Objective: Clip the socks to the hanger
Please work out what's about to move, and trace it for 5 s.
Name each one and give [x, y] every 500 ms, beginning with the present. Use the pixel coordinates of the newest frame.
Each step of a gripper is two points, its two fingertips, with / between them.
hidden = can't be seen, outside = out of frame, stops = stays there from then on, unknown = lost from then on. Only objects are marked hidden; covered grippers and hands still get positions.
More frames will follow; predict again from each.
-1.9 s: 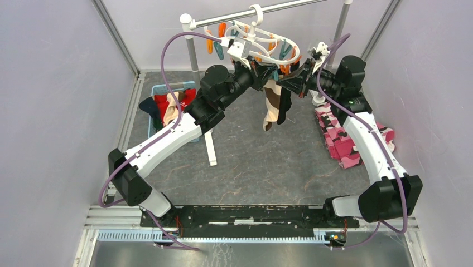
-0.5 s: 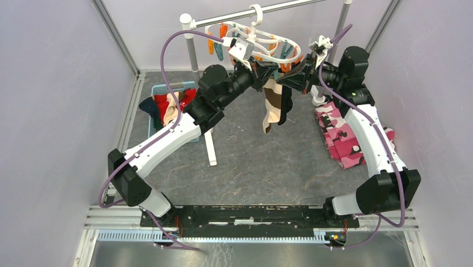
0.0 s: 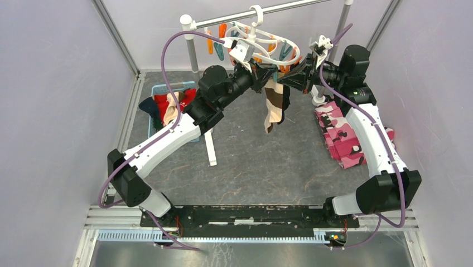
white round clip hanger: [253, 43] [253, 44] [243, 36] [242, 35] [246, 36] [249, 36] stops
brown and cream striped sock: [274, 104] [272, 102] [271, 100] [265, 92] [266, 101] [258, 102] [251, 101] [247, 98] [248, 98] stops
brown and cream striped sock: [172, 108] [172, 108] [172, 108] [172, 108] [172, 108] [172, 109] [172, 107] [171, 99] [187, 108] [221, 135] [256, 146]
black sock with white stripes: [284, 98] [285, 100] [279, 90] [273, 86] [278, 98] [272, 102] [266, 105] [260, 104] [262, 106] [263, 103] [266, 103]
black sock with white stripes: [289, 86] [289, 86] [281, 76] [278, 75] [283, 85] [281, 92] [279, 97] [276, 97] [279, 99] [277, 94] [279, 93]
robot's left gripper: [276, 67]/[276, 67] [272, 65]/[279, 70] [263, 72]/[278, 83] [246, 117]/[257, 133] [200, 124]/[215, 128] [159, 102]/[176, 99] [169, 111]/[174, 111] [156, 93]/[156, 93] [177, 110]/[177, 110] [205, 131]/[205, 131] [251, 143]/[251, 143]
robot's right gripper: [278, 79]/[278, 79] [278, 81]/[279, 80] [281, 98]/[287, 82] [292, 133]/[300, 112] [293, 140]/[300, 120] [293, 141]/[300, 121] [293, 142]/[299, 123] [292, 144]/[297, 124] [292, 152]/[294, 129] [289, 160]/[288, 135] [279, 170]/[274, 145]

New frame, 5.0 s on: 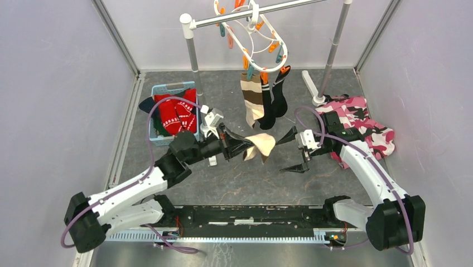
brown and cream striped sock: [252, 99] [253, 98] [255, 99] [258, 99] [259, 98] [261, 98] [263, 97] [265, 97] stops
brown and cream striped sock: [259, 146] [267, 140] [267, 140] [262, 144] [274, 169] [272, 159] [266, 150] [264, 149] [263, 151] [265, 162] [267, 168]
black sock with white stripes: [267, 103] [267, 102] [268, 101] [271, 100] [272, 98] [273, 97] [274, 96] stops
black sock with white stripes: [279, 93] [278, 90] [278, 88] [279, 87] [279, 85] [279, 83] [279, 82] [279, 80] [279, 78] stops
robot's left gripper: [254, 142]/[254, 142] [263, 134]/[263, 134] [267, 135]/[267, 135] [248, 130]/[253, 133] [228, 140]/[241, 150] [247, 157]/[254, 174] [254, 151]/[261, 165] [260, 151]/[261, 152] [260, 153]/[260, 153] [269, 165]/[269, 165] [269, 168]/[269, 168]
robot's right gripper: [279, 169]/[274, 145] [276, 162]/[273, 139] [271, 153]/[271, 139] [269, 152]/[269, 152] [265, 160]/[265, 160] [267, 148]/[267, 148] [265, 143]/[265, 143] [265, 143]/[265, 143] [269, 150]/[269, 135] [278, 169]/[272, 150] [275, 169]/[270, 155]

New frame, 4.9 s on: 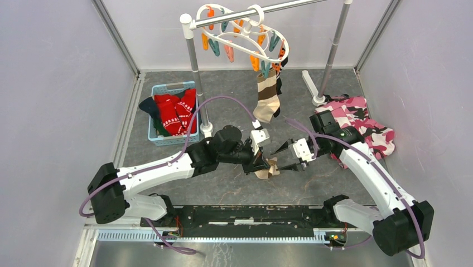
robot's left gripper: [269, 167]/[269, 167] [273, 168]/[273, 168] [263, 163]/[267, 173] [252, 155]/[259, 174] [256, 149]/[264, 166] [235, 106]/[249, 117] [241, 80]/[253, 84] [247, 69]/[259, 71] [249, 61]/[259, 62] [250, 57]/[261, 58] [256, 56]/[259, 56]
robot's right gripper: [276, 169]/[270, 155] [272, 164]/[271, 159] [271, 162]/[271, 162] [269, 159]/[269, 159] [271, 155]/[271, 155] [273, 148]/[273, 148] stops

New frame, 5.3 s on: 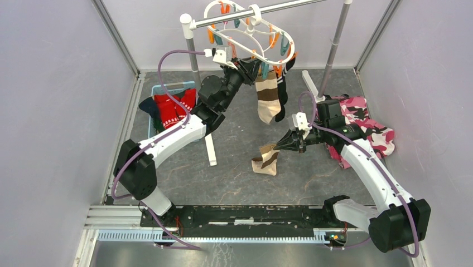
brown and cream striped sock: [265, 160] [266, 143] [249, 116] [251, 101] [252, 100] [251, 100] [253, 100] [254, 100] [253, 94] stops
black sock with white stripes: [285, 82] [282, 77] [280, 80] [280, 80] [281, 80] [281, 79] [280, 77] [280, 74] [279, 71] [279, 74] [280, 75]
robot's left gripper: [258, 57]/[261, 58] [257, 58]/[260, 58] [255, 58]/[258, 58] [256, 58]/[259, 59] [256, 59]/[260, 59] [257, 59]/[260, 60] [257, 59]/[262, 60] [251, 59]/[264, 62] [245, 76]/[260, 82] [233, 120]/[246, 131] [212, 136]/[225, 148]
robot's right gripper: [273, 147]/[273, 147] [272, 129]/[272, 129] [259, 98]/[259, 98] [257, 80]/[257, 80] [260, 77]/[260, 77] [261, 75]/[261, 75] [261, 75]/[262, 75] [260, 78]/[263, 74] [269, 95]/[278, 82] [276, 122]/[285, 105] [268, 113]/[277, 101]

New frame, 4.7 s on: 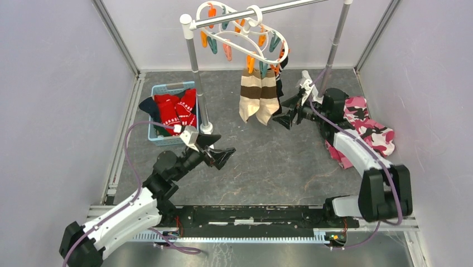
brown and cream striped sock: [268, 96] [267, 95] [270, 92] [290, 77] [296, 65] [292, 67] [288, 69] [281, 68] [275, 66] [280, 77] [279, 85]
brown and cream striped sock: [250, 95] [249, 94] [251, 93] [266, 89] [262, 88] [263, 88] [265, 88] [269, 82] [261, 83] [265, 90] [261, 92]
black sock with white stripes: [276, 92] [275, 92] [275, 89] [284, 72] [281, 65] [279, 65] [276, 65] [263, 64] [255, 63] [263, 74] [272, 76]
black sock with white stripes: [280, 75] [279, 75] [280, 72] [285, 58] [282, 55] [281, 55] [278, 54] [269, 52] [264, 52] [268, 59] [277, 63]
robot's left gripper: [221, 135]/[234, 147] [210, 136]/[223, 147] [210, 136]/[223, 148] [210, 138]/[223, 149] [210, 138]/[224, 150] [213, 138]/[226, 149] stops
robot's right gripper: [272, 117]/[281, 104] [265, 101]/[272, 92] [269, 91]/[269, 91] [298, 66]/[298, 66] [303, 55]/[303, 55] [304, 52]/[304, 52] [293, 52]/[294, 52] [279, 44]/[280, 44] [275, 49]/[279, 47] [282, 62]/[296, 55] [288, 74]/[307, 62]

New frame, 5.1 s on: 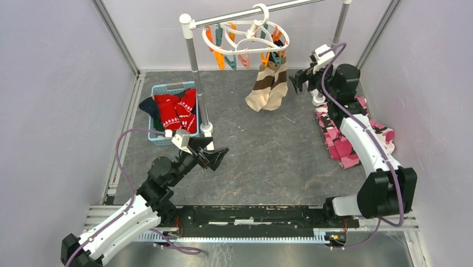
black sock with white stripes: [277, 63] [279, 63] [278, 64] [279, 64] [279, 65] [279, 67] [279, 68] [279, 69] stops
red sock with white pattern: [168, 111] [168, 111] [168, 111] [168, 111] [168, 112] [169, 112] [169, 113] [176, 113] [182, 113] [189, 113] [219, 138]
robot's left gripper: [213, 138]/[228, 147] [201, 130]/[218, 134] [175, 114]/[187, 109] [164, 116]/[176, 106] [167, 121]/[178, 112] [165, 122]/[174, 113] [164, 118]/[171, 112] [169, 118]/[169, 118] [160, 108]/[161, 108] [168, 101]/[168, 101] [205, 126]/[205, 126]
robot's right gripper: [291, 76]/[310, 64] [288, 120]/[300, 100] [285, 144]/[291, 123] [285, 146]/[291, 125] [285, 146]/[291, 126] [285, 146]/[291, 126] [285, 146]/[291, 126] [285, 147]/[291, 126] [285, 147]/[291, 126] [285, 150]/[289, 128] [285, 159]/[285, 135]

